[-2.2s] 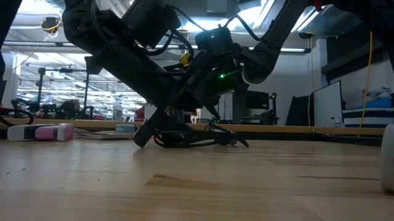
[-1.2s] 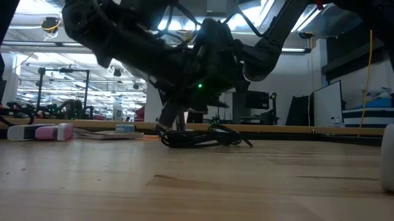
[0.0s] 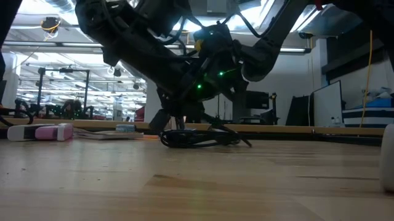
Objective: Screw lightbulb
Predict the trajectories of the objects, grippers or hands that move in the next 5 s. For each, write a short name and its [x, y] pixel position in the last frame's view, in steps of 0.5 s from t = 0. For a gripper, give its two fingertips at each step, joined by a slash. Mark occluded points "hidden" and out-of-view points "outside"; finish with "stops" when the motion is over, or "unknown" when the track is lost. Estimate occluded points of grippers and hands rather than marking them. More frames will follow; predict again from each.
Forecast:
white light bulb: hidden hidden hidden hidden hidden hidden hidden [165, 78] [159, 76] [157, 75] [154, 73]
chrome lamp base: [179, 123] [178, 123] [178, 123] [177, 123] hidden hidden [168, 124] [165, 124] [160, 124] [158, 124] [154, 124]
robot's left gripper: [219, 124]/[233, 106] [208, 136]/[223, 120] [195, 146]/[211, 134] [182, 155]/[198, 147] [192, 150]/[206, 138] [180, 154]/[192, 140] [202, 102]/[210, 97] [181, 121]/[182, 126] [165, 114]/[162, 118] [159, 107]/[154, 115] [152, 117]/[145, 125]
robot's right gripper: [162, 111]/[171, 108] [162, 110]/[171, 108] [162, 110]/[170, 107] [161, 110]/[170, 107] [160, 110]/[168, 108] [159, 110]/[167, 108] [153, 109]/[160, 107] [152, 110]/[160, 108] [146, 108]/[152, 106] [144, 105]/[150, 104] [141, 104]/[147, 102]

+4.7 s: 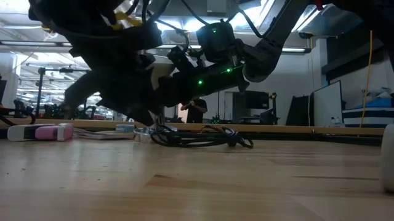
white light bulb: [157, 74] [153, 72] [149, 70] [149, 67] [150, 65] [151, 65] [152, 64] [151, 62] [150, 61] [149, 62] [149, 66]
chrome lamp base: [156, 124] [152, 124] [148, 124] [147, 121] [147, 119] [147, 118] [146, 116] [143, 114] [140, 114] [140, 118] [142, 125]
bundled black power cord: [201, 137] [203, 137] [204, 138] [205, 138] [206, 138] [206, 138] [204, 137] [187, 136] [160, 134] [130, 132] [114, 128]
robot's left gripper: [159, 112]/[152, 121] [154, 119]/[148, 127] [122, 129]/[115, 136] [156, 129]/[154, 136] [163, 128]/[163, 134] [170, 127]/[169, 134] [168, 134]/[167, 140] [164, 144]/[164, 144] [106, 139]/[106, 139] [5, 131]/[5, 130] outside
robot's right gripper: [142, 104]/[148, 103] [140, 104]/[146, 103] [136, 97]/[140, 97] [133, 86]/[138, 86] [132, 85]/[137, 85] [132, 85]/[137, 85] [132, 87]/[137, 87] [131, 80]/[136, 80] [131, 80]/[135, 80] [131, 84]/[134, 85] [133, 94]/[133, 95]

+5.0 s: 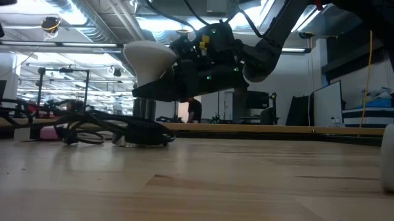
white light bulb: [149, 66] [151, 64] [158, 44] [155, 45] [151, 45] [149, 46] [149, 46] [153, 43] [159, 40] [157, 39] [151, 36]
chrome lamp base: [142, 125] [146, 126] [165, 117] [162, 116] [159, 114] [155, 115] [155, 114] [155, 113] [155, 114] [156, 114] [156, 108]
bundled black power cord: [114, 128] [79, 131] [77, 121] [71, 123] [66, 125] [64, 130] [63, 131] [67, 131] [72, 131] [67, 131] [63, 130]
pink and white stapler: [44, 132] [52, 132] [56, 131] stops
robot's left gripper: outside outside [6, 108]/[8, 109] [23, 111]/[26, 113] outside outside [95, 98]/[98, 95] [121, 128]/[126, 132] [132, 116]/[139, 122] [108, 102]/[114, 104] [124, 81]/[128, 70]
robot's right gripper: [133, 94]/[133, 95] [136, 91]/[135, 95] [155, 71]/[143, 78] [163, 56]/[147, 63] [147, 66]/[138, 72] [142, 71]/[135, 77] [142, 70]/[135, 76] [144, 68]/[135, 74] [149, 55]/[135, 62] [136, 65]/[128, 71] [132, 50]/[126, 56]

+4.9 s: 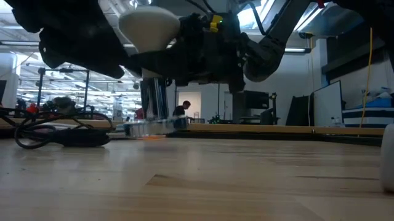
white light bulb: [150, 37] [155, 29] [156, 28] [150, 26] [152, 2] [153, 2] [162, 1] [164, 1] [160, 1] [160, 1] [164, 1]
chrome lamp base: [155, 110] [160, 102] [158, 101] [155, 94] [163, 61] [164, 61] [166, 59] [171, 59] [169, 63] [165, 65] [166, 64]
bundled black power cord: [63, 130] [62, 130] [60, 129] [53, 130] [71, 126] [77, 126] [90, 119] [95, 120] [94, 124] stops
robot's left gripper: [123, 75]/[127, 63] [133, 115]/[141, 112] [124, 110]/[128, 111] [111, 76]/[113, 75] [103, 60]/[107, 54] [123, 85]/[134, 81] [130, 85]/[138, 89] [136, 80]/[142, 84] [116, 73]/[119, 74] [125, 51]/[129, 44] [120, 77]/[127, 69]
robot's right gripper: [131, 57]/[126, 63] [134, 43]/[126, 51] [136, 41]/[128, 49] [130, 39]/[125, 47] [136, 1]/[132, 10] outside/[133, 7] outside outside outside/[138, 5] [138, 7]/[135, 17] [142, 3]/[138, 13]

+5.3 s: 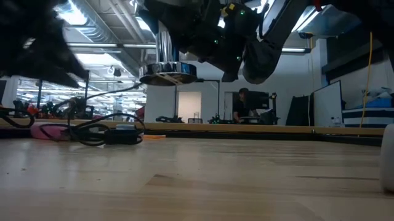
white light bulb: [166, 1] [177, 33] [175, 23] [175, 25] [174, 25] [176, 20] [181, 13] [178, 9] [176, 5] [176, 4] [175, 8]
chrome lamp base: [167, 62] [180, 91] [179, 84] [178, 85] [177, 83] [177, 82] [180, 81] [175, 77] [169, 73] [167, 71] [170, 73]
bundled black power cord: [93, 125] [96, 128] [94, 128] [94, 128] [94, 128] [96, 128] [107, 128] [105, 127] [104, 126] [104, 126] [109, 126]
robot's left gripper: [83, 84]/[91, 77] [114, 114]/[120, 104] [142, 108]/[147, 97] [152, 105]/[156, 94] [166, 104]/[171, 93] [157, 95]/[161, 84] [151, 96]/[155, 87] [149, 69]/[154, 59] [150, 72]/[155, 58] [150, 83]/[155, 71] [149, 87]/[153, 77]
robot's right gripper: [146, 0]/[141, 10] [158, 39]/[154, 47] [154, 31]/[152, 39] [153, 34]/[151, 41] [151, 30]/[149, 38] [152, 24]/[149, 34] [156, 14]/[149, 25] [154, 17]/[148, 27] [148, 17]/[146, 27] [146, 9]/[144, 20] [147, 8]/[144, 18]

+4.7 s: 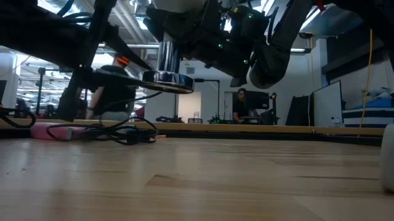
white light bulb: [176, 4] [175, 12] [176, 6] [178, 3] stops
chrome lamp base: [167, 71] [171, 75] [172, 71] [165, 69] [158, 70] stops
bundled black power cord: [105, 126] [111, 126] [156, 126] [186, 126] [189, 126] [191, 126] [198, 127] [214, 129] [229, 131] stops
robot's left gripper: [148, 80]/[152, 68] [153, 90]/[157, 80] [145, 85]/[149, 76] [142, 70]/[147, 61] [124, 22]/[128, 7] [131, 78]/[136, 65] [136, 79]/[140, 70] [146, 85]/[148, 82] [144, 64]/[145, 61] [111, 46]/[111, 38] [118, 87]/[130, 63]
robot's right gripper: [147, 8]/[144, 18] [147, 8]/[144, 18] outside/[145, 7] outside/[145, 3] [146, 9]/[144, 19] [145, 10]/[144, 20] [147, 7]/[144, 17] [147, 0]/[142, 11] [145, 2]/[142, 12] stops

